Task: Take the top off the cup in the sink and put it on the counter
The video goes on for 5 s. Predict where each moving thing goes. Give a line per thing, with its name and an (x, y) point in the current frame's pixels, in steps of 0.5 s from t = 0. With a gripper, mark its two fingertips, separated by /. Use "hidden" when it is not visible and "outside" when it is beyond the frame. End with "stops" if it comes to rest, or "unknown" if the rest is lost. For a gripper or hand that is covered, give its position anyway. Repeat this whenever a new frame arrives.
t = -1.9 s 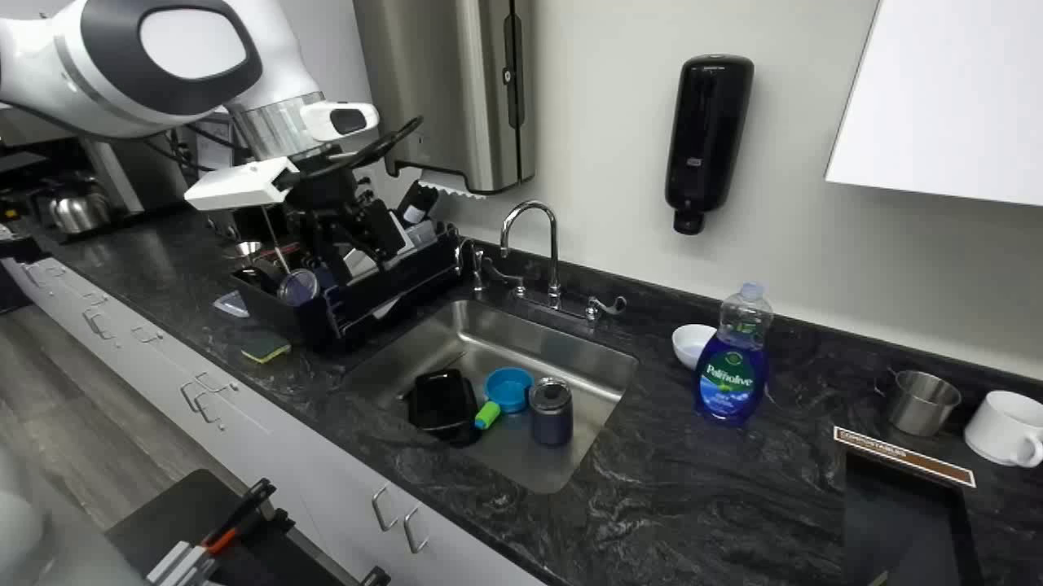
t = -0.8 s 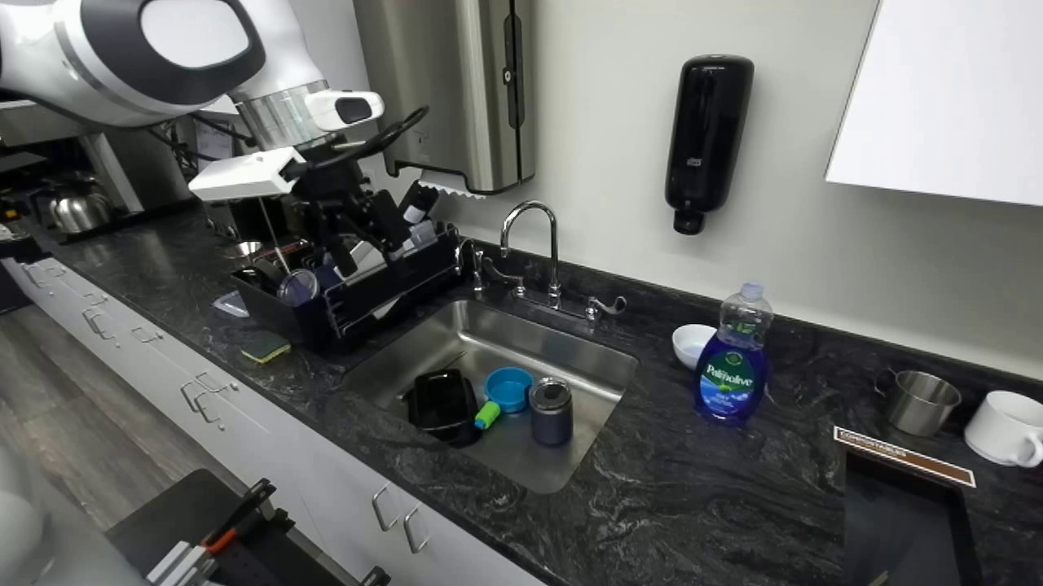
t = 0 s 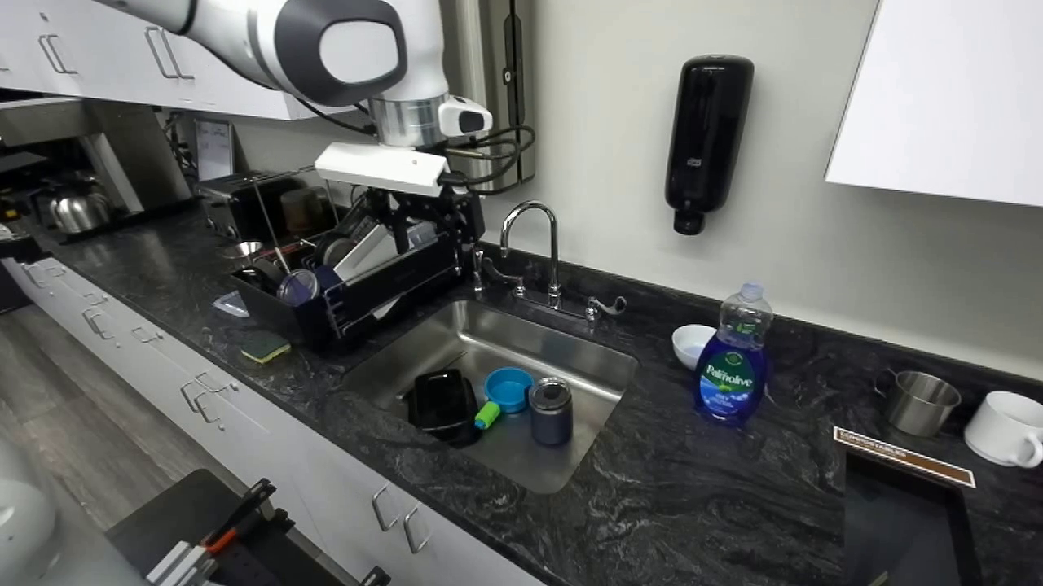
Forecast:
gripper: (465, 261)/(409, 252) (505, 287)/(455, 273) (531, 315)/(483, 300) (534, 318)/(487, 304) (543, 316)/(497, 301) (570, 323)/(526, 307) (580, 348)/(539, 329) (587, 384)/(549, 362) (586, 390)/(552, 367) (589, 392)/(556, 369) (579, 407)/(542, 384)

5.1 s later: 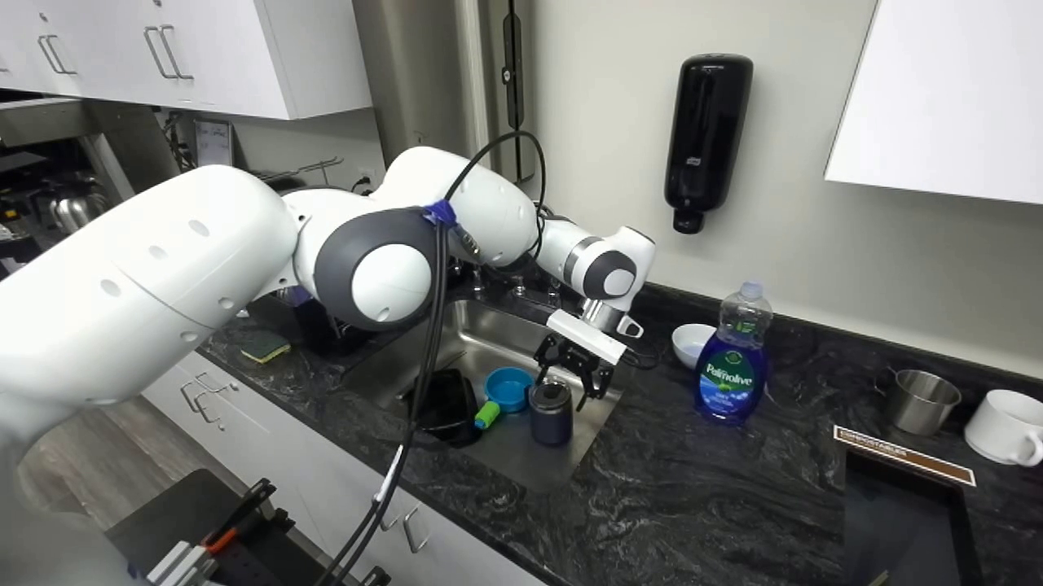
gripper: (578, 409)/(541, 387) (579, 410)/(539, 389) (578, 405)/(538, 385) (581, 403)/(540, 385) (583, 412)/(543, 399) (589, 402)/(550, 392) (583, 399)/(557, 393) (572, 395)/(567, 394) stops

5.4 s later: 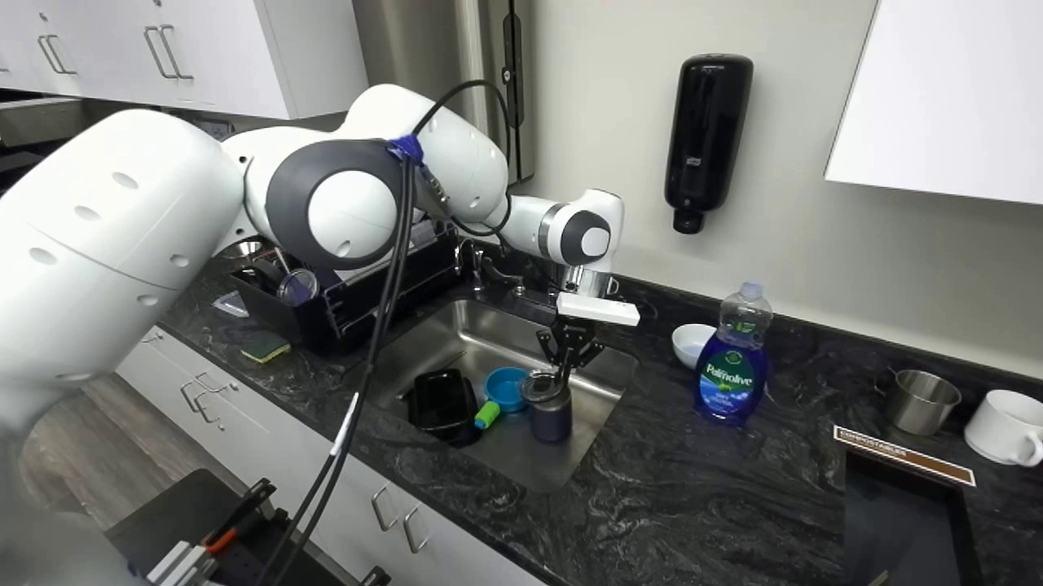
clear round plastic lid: (543, 386) (520, 382) (498, 378) (476, 387) (460, 400) (448, 409) (435, 420) (427, 428) (419, 436) (412, 442) (408, 447)
gripper: (564, 385)/(560, 384) (551, 386)/(546, 385) (524, 382)/(519, 381) (500, 388)/(495, 386) (487, 412)/(481, 410) (474, 410)/(469, 409) (463, 424)/(457, 422) (453, 430)/(448, 429) (445, 440)/(440, 439) (439, 446)/(433, 444) (438, 452)/(426, 449)

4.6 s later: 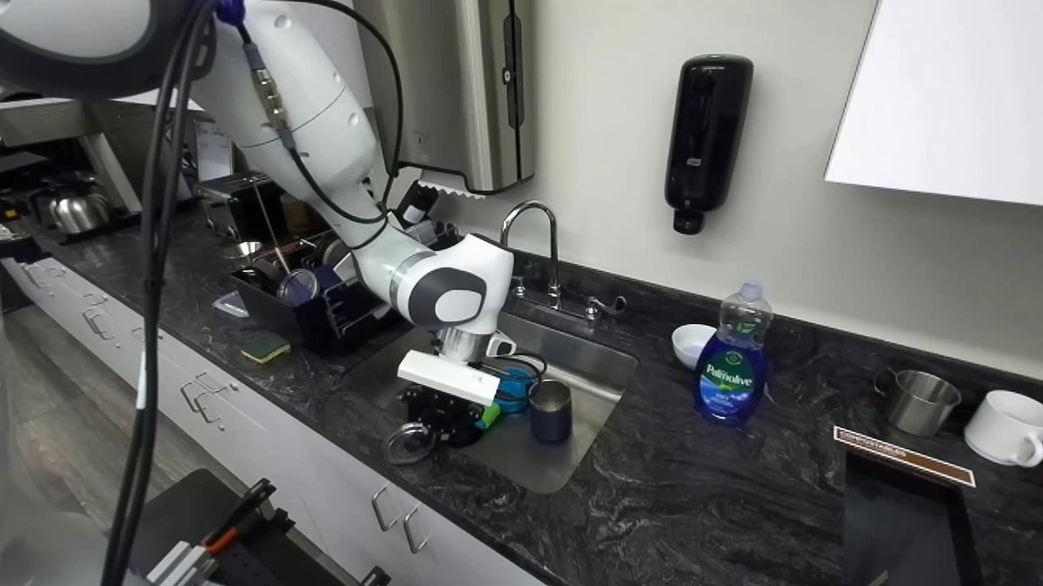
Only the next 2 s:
gripper: (437, 448)/(432, 446) (442, 453)/(424, 448) (465, 440)/(422, 431) (484, 404)/(437, 394) (509, 381)/(464, 372)

